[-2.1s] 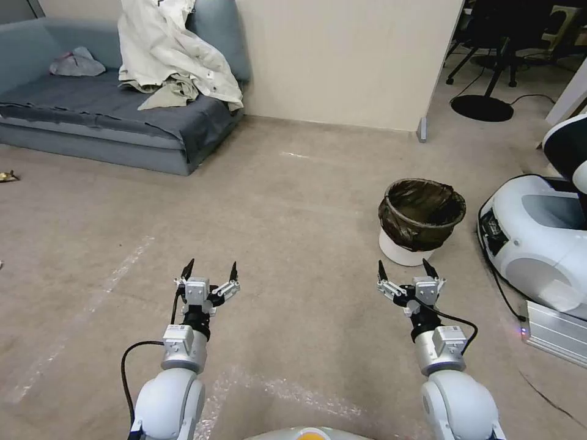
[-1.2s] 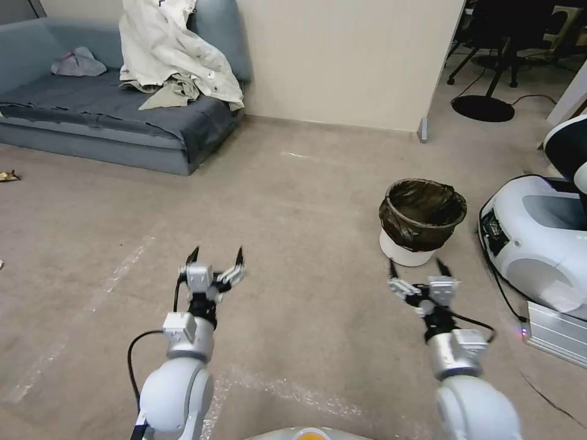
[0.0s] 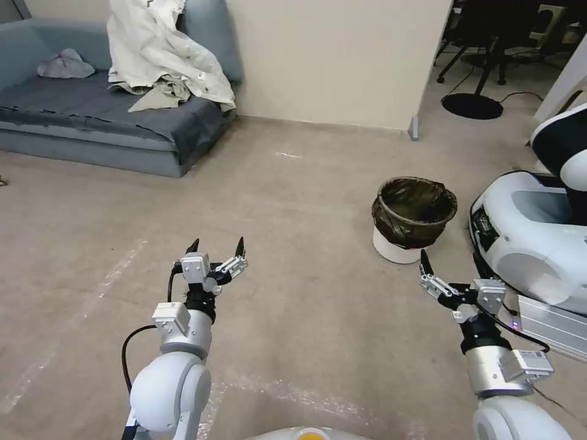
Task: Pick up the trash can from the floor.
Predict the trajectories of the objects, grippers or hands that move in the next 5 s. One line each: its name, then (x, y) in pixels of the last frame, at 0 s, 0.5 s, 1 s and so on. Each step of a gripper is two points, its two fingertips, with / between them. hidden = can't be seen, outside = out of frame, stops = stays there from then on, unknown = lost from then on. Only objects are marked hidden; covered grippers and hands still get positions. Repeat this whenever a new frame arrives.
white trash can with black liner: (414, 219) (364, 210) (312, 205) (293, 205) (293, 212) (293, 233) (294, 255) (295, 277) (296, 288) (296, 293) (296, 293)
robot's left gripper: (200, 240)/(243, 237) (200, 240)/(244, 237) (199, 240)/(243, 237) (199, 240)/(242, 236) (198, 241)/(242, 237) (198, 240)/(242, 237) (199, 240)/(243, 236) (201, 240)/(245, 236) (203, 241)/(246, 237) (215, 238)/(256, 237) (238, 237)/(275, 236)
robot's right gripper: (476, 250)/(424, 247) (476, 251)/(424, 247) (476, 251)/(424, 247) (475, 251)/(423, 247) (474, 251)/(423, 248) (473, 251)/(422, 248) (473, 251)/(422, 248) (473, 252)/(423, 249) (472, 253)/(422, 250) (462, 260)/(412, 258) (461, 256)/(411, 255)

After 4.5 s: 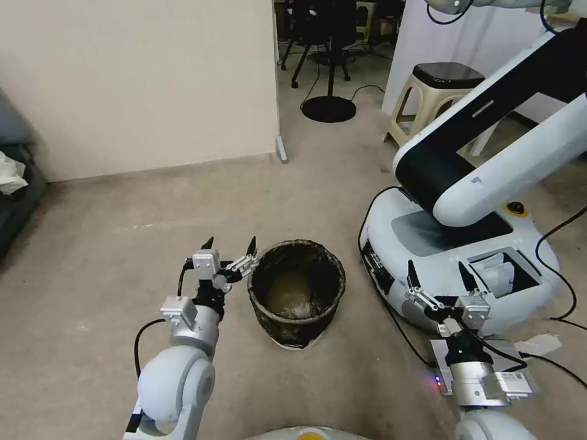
robot's left gripper: (215, 238)/(256, 237) (238, 237)/(275, 236) (261, 257)/(295, 261) (268, 253)/(301, 261) (260, 241)/(294, 247) (243, 249)/(278, 256) (242, 261)/(275, 269) (249, 268)/(281, 277) (252, 270)/(283, 279) (256, 270)/(280, 277) (258, 275)/(264, 277)

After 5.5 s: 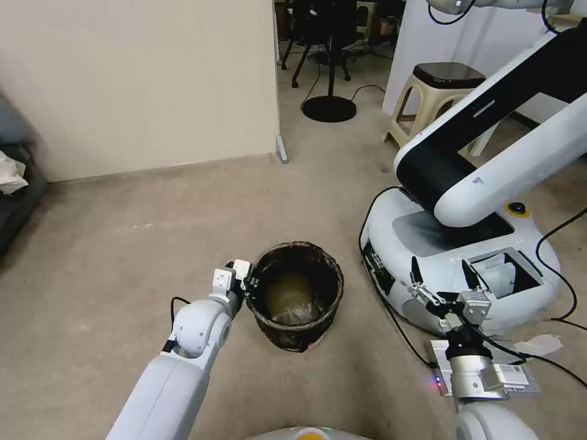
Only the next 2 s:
white trash can with black liner: (293, 296) (286, 290) (289, 275) (290, 263) (289, 262)
robot's left gripper: (255, 276)/(259, 276) (249, 261)/(250, 261) (249, 249)/(250, 249) (246, 240)/(247, 240) (243, 240)/(245, 240)

